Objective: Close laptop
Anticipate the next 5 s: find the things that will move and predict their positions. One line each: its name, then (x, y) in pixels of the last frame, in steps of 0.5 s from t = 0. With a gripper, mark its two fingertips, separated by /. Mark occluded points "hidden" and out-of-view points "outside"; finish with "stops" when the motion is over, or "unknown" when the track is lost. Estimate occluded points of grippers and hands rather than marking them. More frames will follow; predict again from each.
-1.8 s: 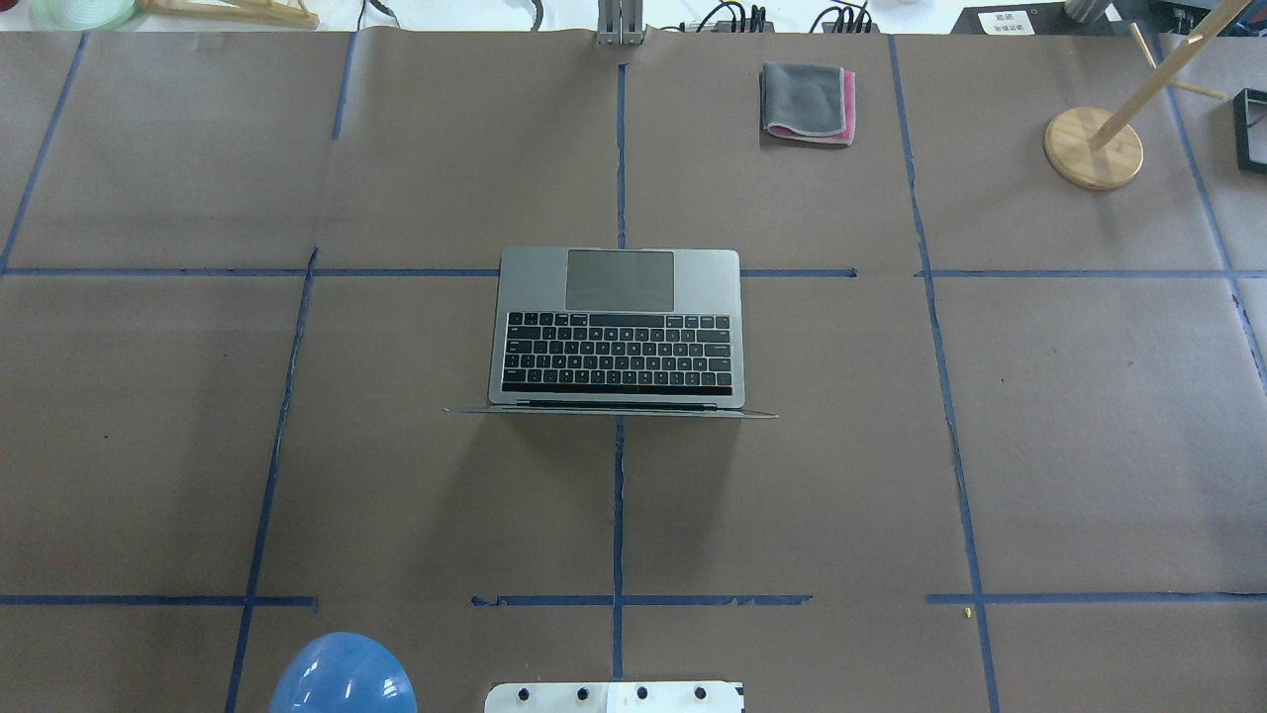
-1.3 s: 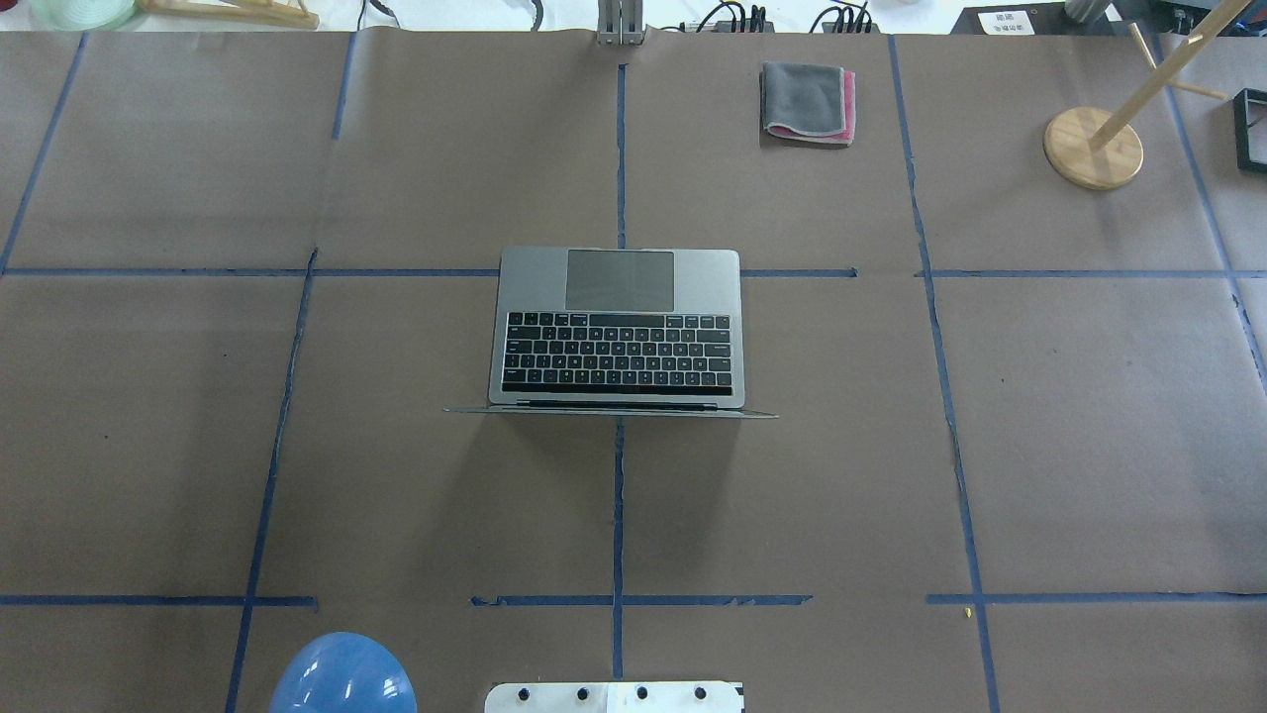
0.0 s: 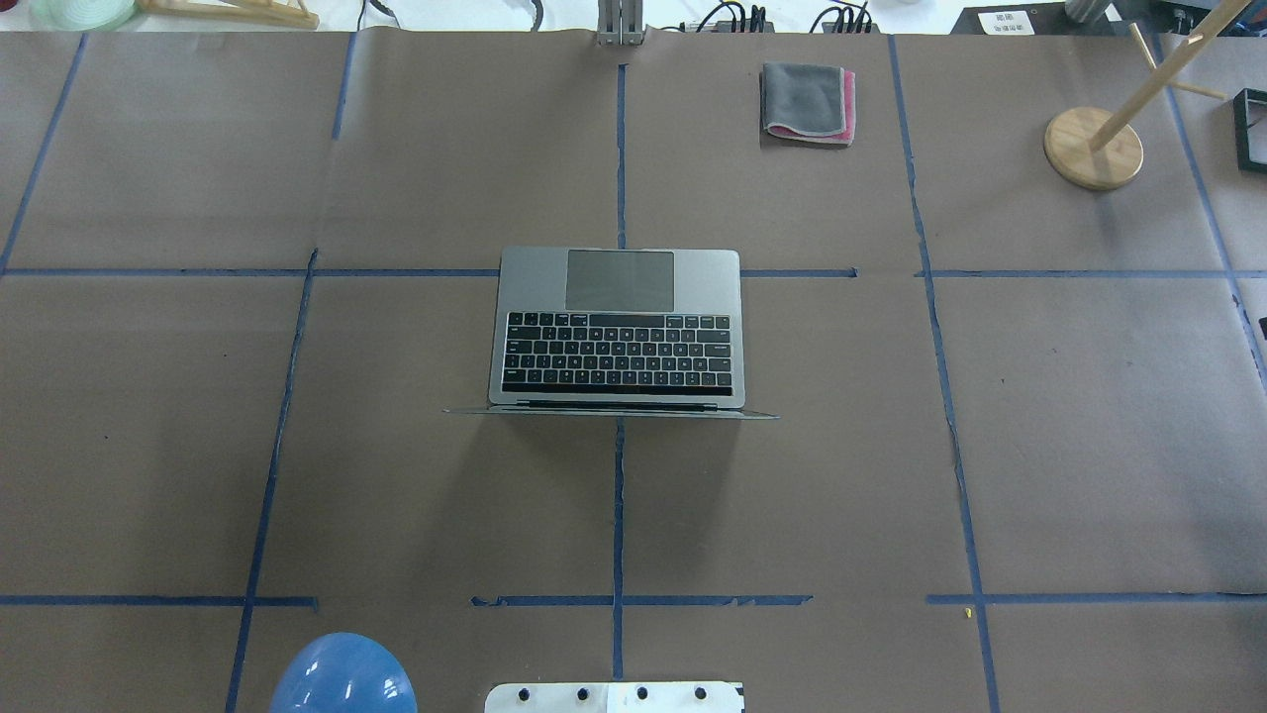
robot's left gripper: outside (16, 280)/(72, 300) (151, 352)/(203, 363) (255, 424)/(306, 439) (341, 483)/(397, 495) (441, 512)/(487, 516) (487, 506)/(487, 506) (491, 484)/(491, 484) (493, 460)/(494, 460) (485, 429)/(485, 429) (483, 402)/(483, 402)
robot's right gripper: (1259, 332)/outside (1077, 357)/(1127, 360) (969, 400)/(1019, 409) (880, 472)/(933, 478) (821, 517)/(874, 522) (767, 507)/(797, 512) (718, 500)/(718, 500) (714, 472)/(714, 472) (717, 434)/(717, 434) (723, 416)/(723, 416) (725, 396)/(725, 396)

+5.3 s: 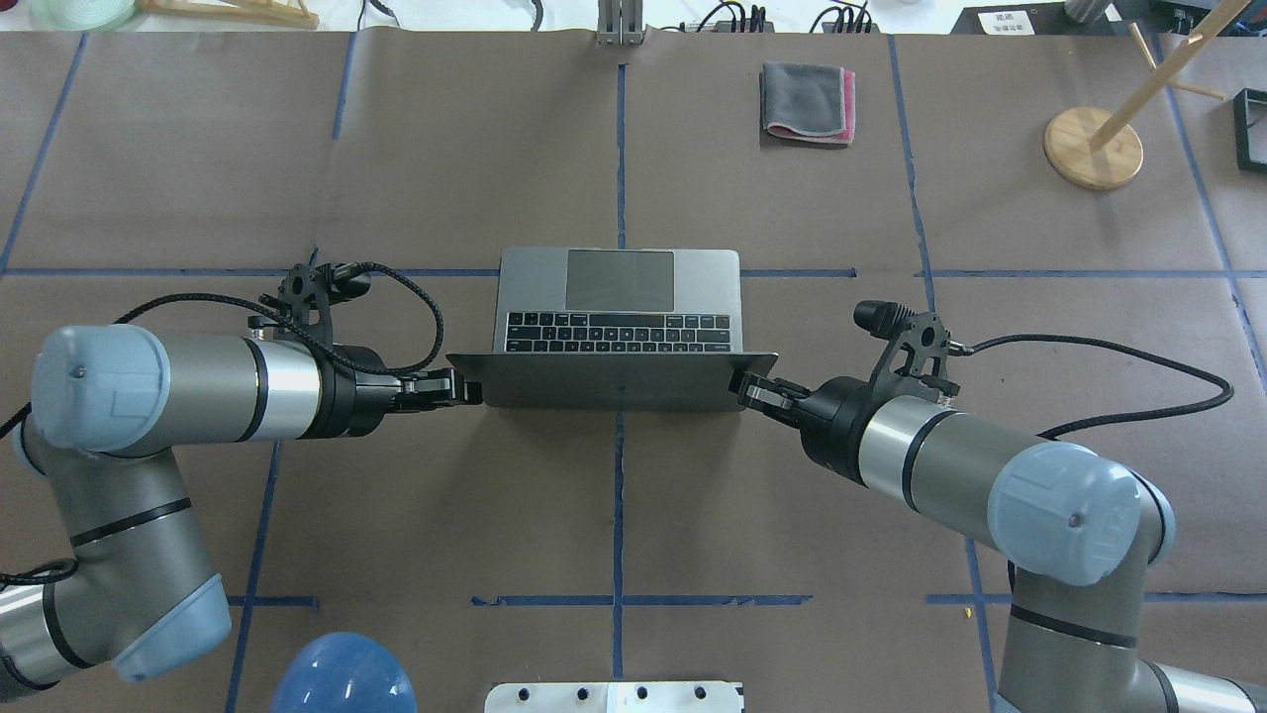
robot's left gripper: (481, 394)/(481, 394) (478, 376)/(478, 376) (480, 355)/(480, 355) (486, 345)/(486, 345) (499, 329)/(499, 329) (506, 326)/(506, 326) (509, 332)/(509, 332) (501, 327)/(512, 324) (401, 302)/(462, 283) (221, 277)/(282, 271) outside/(61, 252)
robot's right gripper: (734, 380)/(734, 380) (737, 357)/(737, 357) (732, 339)/(732, 339) (728, 317)/(728, 317) (723, 303)/(723, 303) (723, 306)/(723, 306) (728, 314)/(728, 314) (728, 317)/(730, 317) (757, 308)/(807, 322) (908, 298)/(984, 303) (1127, 298)/(1205, 284)

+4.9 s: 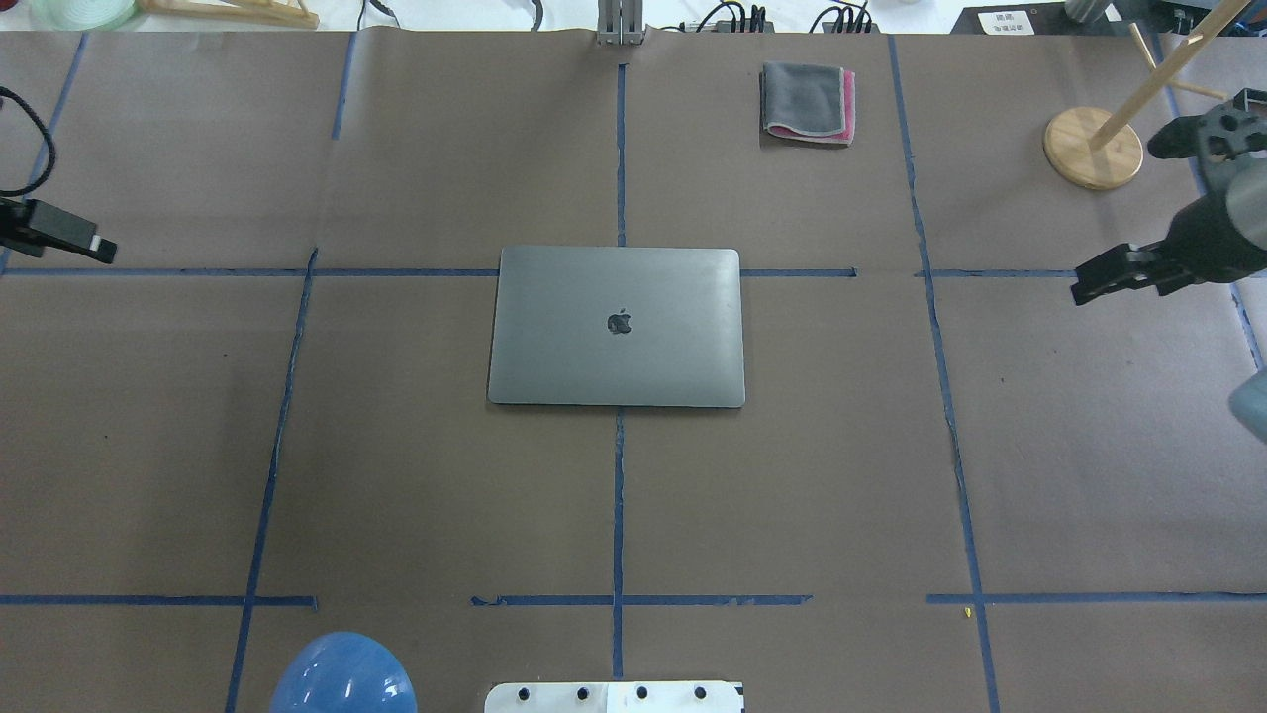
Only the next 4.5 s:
robot's left gripper: (61, 253)/(123, 259) outside outside outside stops
robot's right gripper: (1071, 297)/(1149, 289) outside outside outside stops

